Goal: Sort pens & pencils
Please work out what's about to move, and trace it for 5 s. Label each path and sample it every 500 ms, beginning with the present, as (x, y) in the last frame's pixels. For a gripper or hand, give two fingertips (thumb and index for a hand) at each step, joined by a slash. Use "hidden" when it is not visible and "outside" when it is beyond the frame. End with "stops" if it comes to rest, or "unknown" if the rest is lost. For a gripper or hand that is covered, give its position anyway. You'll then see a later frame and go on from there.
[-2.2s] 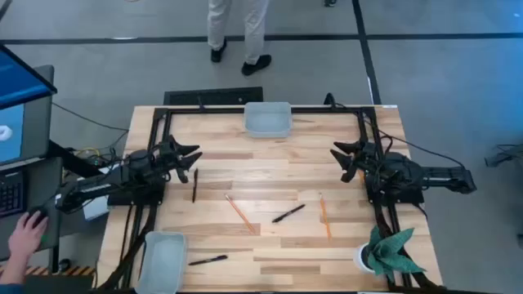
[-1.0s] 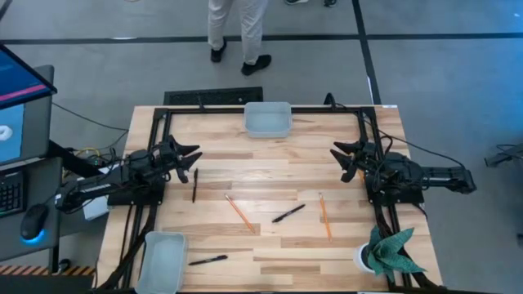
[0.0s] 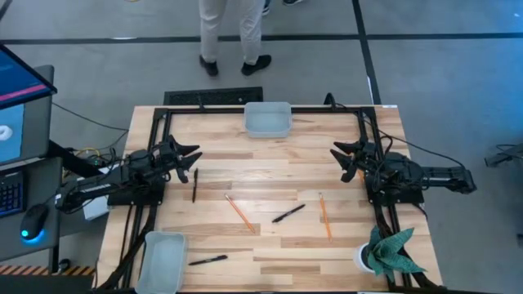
robot's left gripper: (201, 147)/(203, 153) (201, 147)/(203, 153) (201, 147)/(203, 153) (201, 147)/(203, 153) (201, 147)/(203, 153) (200, 145)/(204, 155) (201, 149)/(203, 163) (215, 160)/(211, 173) (212, 191)/(201, 199) (207, 215)/(195, 221) (198, 237)/(185, 241)

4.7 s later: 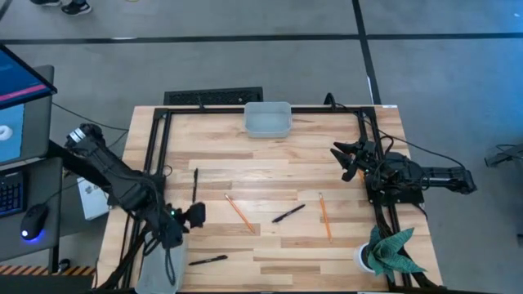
robot's left gripper: (203, 227)/(190, 231) (193, 245)/(179, 248) (194, 249)/(180, 252) (194, 249)/(180, 253) (194, 250)/(180, 255) (194, 247)/(180, 252) (194, 247)/(181, 252) (191, 247)/(183, 250) (192, 246)/(187, 248) stops

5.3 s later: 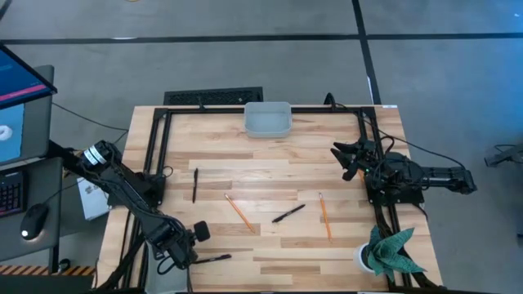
translucent plastic container: (170, 264) (176, 263) (191, 256) (207, 243) (226, 194) (218, 147) (216, 137) (215, 129) (218, 123) stops
black pen: (212, 260) (217, 257) (220, 256) stops
robot's left gripper: (190, 244)/(189, 245) (190, 241)/(190, 241) (194, 235)/(194, 235) (208, 216)/(208, 216) (216, 175)/(216, 175) (206, 131)/(206, 131) (198, 118)/(198, 118) (208, 112)/(208, 112) (206, 106)/(206, 106) (211, 106)/(211, 106) (209, 111)/(209, 111)

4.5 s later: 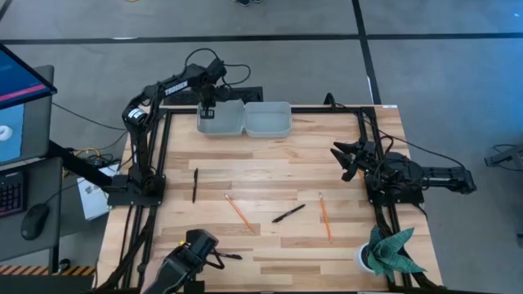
hand on the left: (177, 264)/(176, 252) (179, 263)/(178, 251) (181, 263)/(181, 251) (182, 261)/(181, 249) (182, 261)/(181, 249) (180, 263)/(179, 251) (173, 267)/(171, 255) (167, 271)/(165, 258) outside outside outside
robot's left gripper: (211, 106)/(211, 106) (209, 111)/(209, 111) (211, 110)/(211, 110) (212, 108)/(212, 108) (212, 108)/(212, 108) (213, 106)/(212, 110) (211, 104)/(211, 109) (207, 89)/(208, 95) (227, 93)/(228, 98) (228, 101)/(230, 107) (215, 117)/(216, 122)
robot's right gripper: (330, 149)/(334, 143) (330, 149)/(334, 143) (330, 149)/(334, 143) (330, 149)/(334, 143) (330, 149)/(334, 143) (330, 149)/(334, 143) (330, 149)/(334, 143) (330, 149)/(334, 143) (333, 151)/(334, 145) (347, 149)/(346, 142) (354, 146)/(356, 143)

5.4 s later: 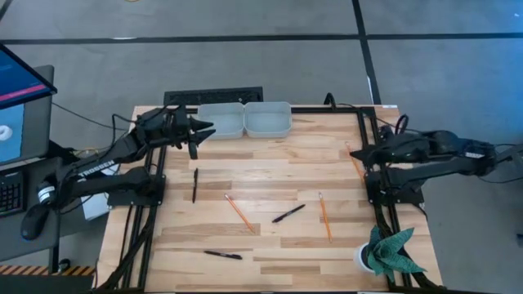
robot's left gripper: (214, 124)/(216, 130) (214, 122)/(216, 127) (212, 115)/(214, 121) stops
robot's right gripper: (350, 154)/(355, 153) (356, 154)/(365, 154) (346, 142)/(356, 141) (339, 139)/(348, 137) (345, 151)/(353, 149) (345, 152)/(354, 150) (345, 155)/(353, 153) (343, 152)/(352, 150) stops

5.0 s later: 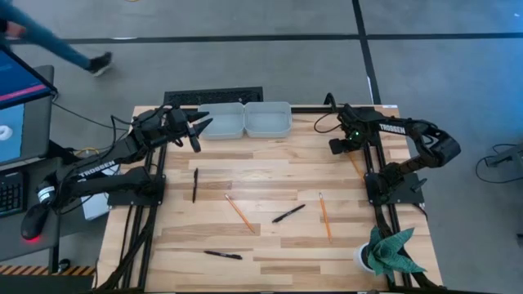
translucent plastic container: (268, 119) (268, 119) (268, 119) (268, 119) (268, 119) (268, 119) (268, 119) (268, 119) (268, 119) (277, 124) (281, 125)
orange pencil: (355, 163) (354, 163) (351, 162) (348, 159) (340, 155) (323, 148) (304, 131) (290, 113) (276, 114) (278, 123) (282, 126)
robot's right gripper: (345, 152)/(349, 151) (345, 152)/(349, 151) (346, 152)/(348, 151) (345, 151)/(348, 150) (333, 144)/(336, 143) (313, 133)/(316, 132) (293, 109)/(295, 108) (280, 97)/(282, 95) (262, 102)/(264, 99) (269, 118)/(270, 116) (271, 120)/(272, 118)

